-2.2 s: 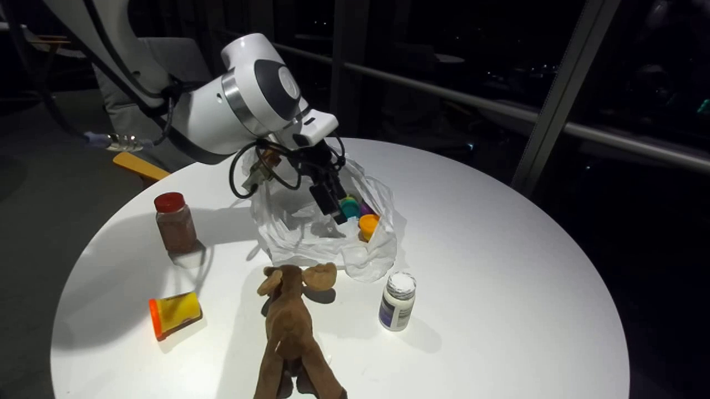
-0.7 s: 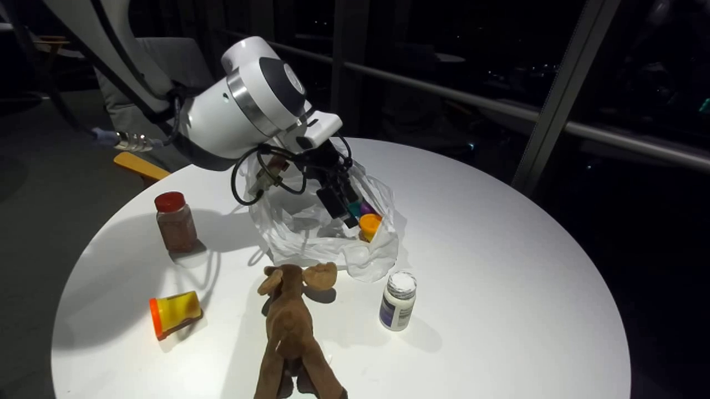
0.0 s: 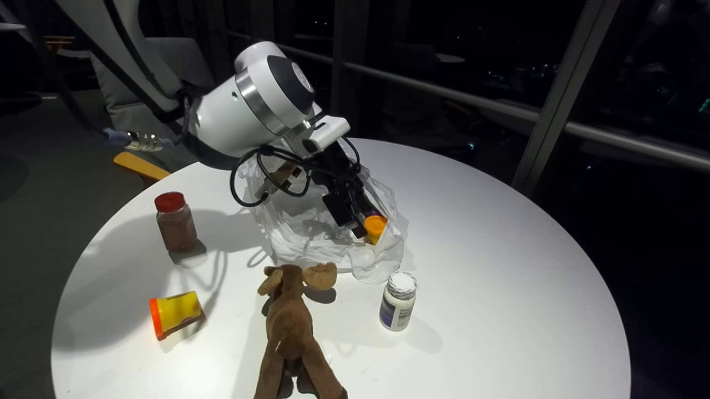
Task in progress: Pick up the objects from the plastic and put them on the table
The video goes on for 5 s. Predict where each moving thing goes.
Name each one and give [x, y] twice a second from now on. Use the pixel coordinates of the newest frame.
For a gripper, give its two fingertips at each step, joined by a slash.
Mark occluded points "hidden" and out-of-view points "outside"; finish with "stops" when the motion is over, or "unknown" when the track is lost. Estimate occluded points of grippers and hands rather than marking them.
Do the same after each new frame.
yellow Play-Doh tub with light orange lid: [374, 229] [376, 229] [381, 228] [390, 226] [395, 226] [396, 226] [396, 226] [398, 226] [399, 225] [390, 213] [362, 201]
purple tub: [372, 214] [374, 214] [378, 215] [382, 217] stops
gripper: [363, 235]/[367, 212] [367, 234]/[371, 211] [373, 233]/[376, 213] [380, 227]/[381, 220] [385, 221]/[385, 220] [384, 239]/[384, 224] [390, 234]/[389, 211] [398, 228]/[396, 210] [402, 230]/[401, 218] [395, 209]/[393, 198] [365, 203]/[360, 197]

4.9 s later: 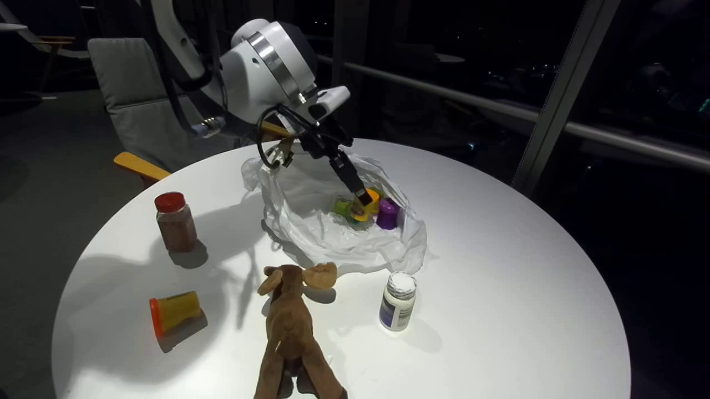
yellow Play-Doh tub with light orange lid: [365, 205] [345, 178] [310, 165] [255, 197] [236, 236] [226, 262] [233, 257] stops
gripper: [368, 202]/[363, 195] [359, 181]/[353, 177] [323, 149]/[314, 146] [264, 191]/[253, 186] [247, 240]/[235, 231] [236, 259]/[222, 248] [255, 241]/[232, 225] [291, 194]/[267, 181] [329, 152]/[301, 148] [325, 157]/[298, 153] [320, 166]/[288, 161]

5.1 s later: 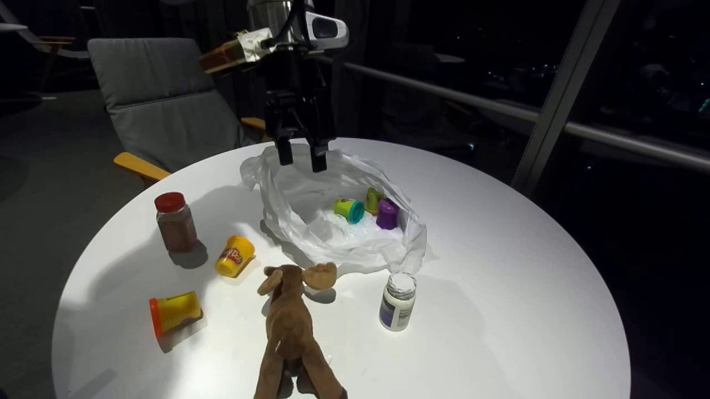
gripper: [321, 170]/[289, 165] [327, 195]/[297, 187] [328, 193]/[299, 186] [332, 200]/[305, 190] [334, 210]/[322, 192] [301, 219]/[304, 197] [296, 216]/[308, 193] [312, 215]/[320, 193] [316, 212]/[323, 191] [317, 214]/[325, 193] [329, 212]/[339, 190]

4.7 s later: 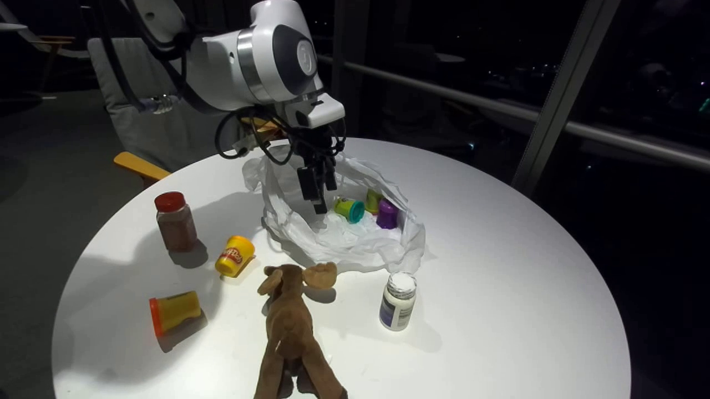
green Play-Doh tub with teal lid: [349, 211] [350, 211] [351, 211] [354, 210] [357, 211] [358, 211] [358, 212] [363, 201] [346, 195] [277, 212] [193, 237]
gripper: [323, 213]/[332, 191] [332, 213]/[343, 191] [334, 214]/[346, 193] [353, 211]/[359, 202] [357, 209]/[362, 202] [352, 223]/[365, 204] [354, 226]/[365, 208] [363, 207]/[369, 196] [351, 200]/[359, 189] [272, 205]/[281, 194] [189, 241]/[197, 227]

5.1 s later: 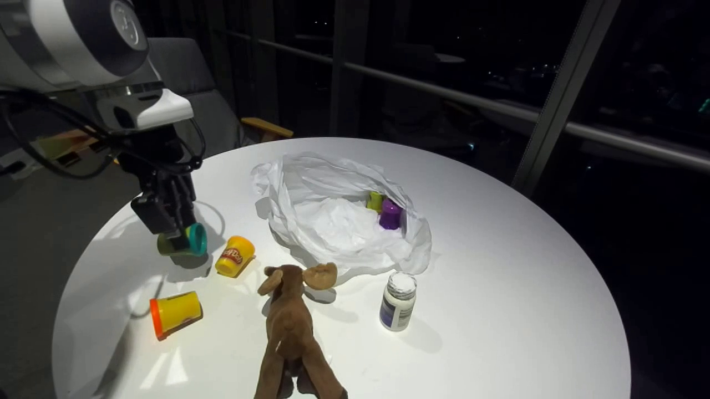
green Play-Doh tub with teal lid: [182, 241] [199, 280] stops
gripper: [184, 246]/[192, 232] [182, 261]/[195, 235] [269, 222]/[284, 193] [342, 221]/[349, 193] [378, 226]/[379, 202] [389, 216]/[388, 192] [387, 221]/[385, 197] [380, 215]/[375, 192] [358, 210]/[351, 187] [369, 218]/[362, 198] [381, 229]/[373, 208]

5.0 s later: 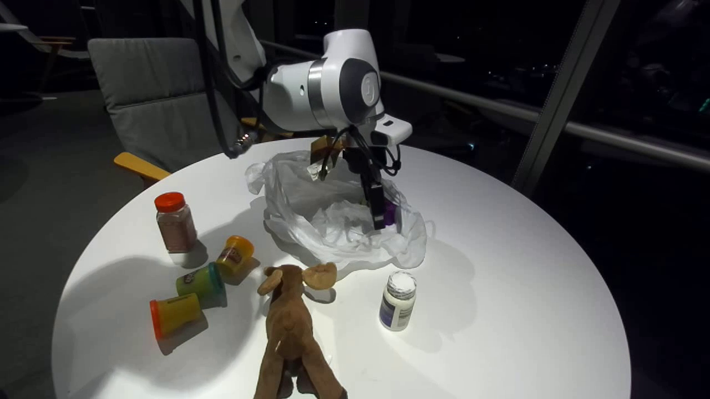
purple tub: [385, 212] [402, 208] [401, 207] [399, 206] [399, 207] [398, 207] [383, 209] [368, 211] [344, 196] [286, 194] [245, 205]
white plastic bag: [339, 211] [356, 220] [358, 220] [359, 219] [359, 219] [357, 219] [342, 216] [326, 212] stops
gripper: [381, 229]/[373, 208] [398, 228]/[389, 206] [399, 218]/[390, 195] [405, 216]/[398, 198] [408, 212]/[403, 200] [406, 215]/[401, 203] [391, 223]/[388, 211] [367, 228]/[367, 215] [358, 195]/[359, 182] [299, 194]/[300, 181] [221, 208]/[223, 193]

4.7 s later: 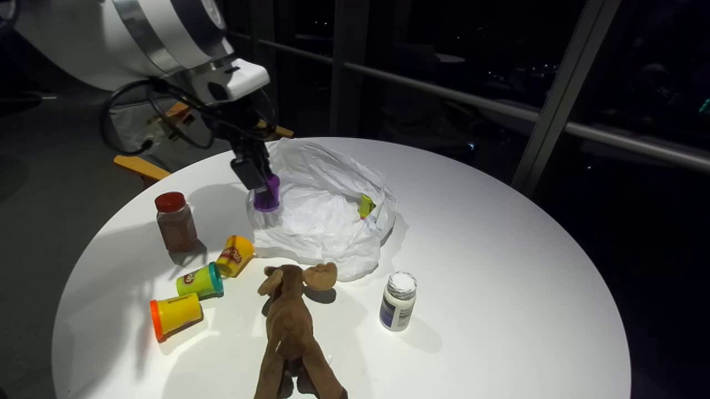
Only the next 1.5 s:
purple tub: [266, 193] [235, 211] [204, 228] [179, 243]
gripper: [269, 199]/[270, 186] [204, 213]/[207, 198] [177, 244]/[182, 228] [179, 248]/[185, 227]

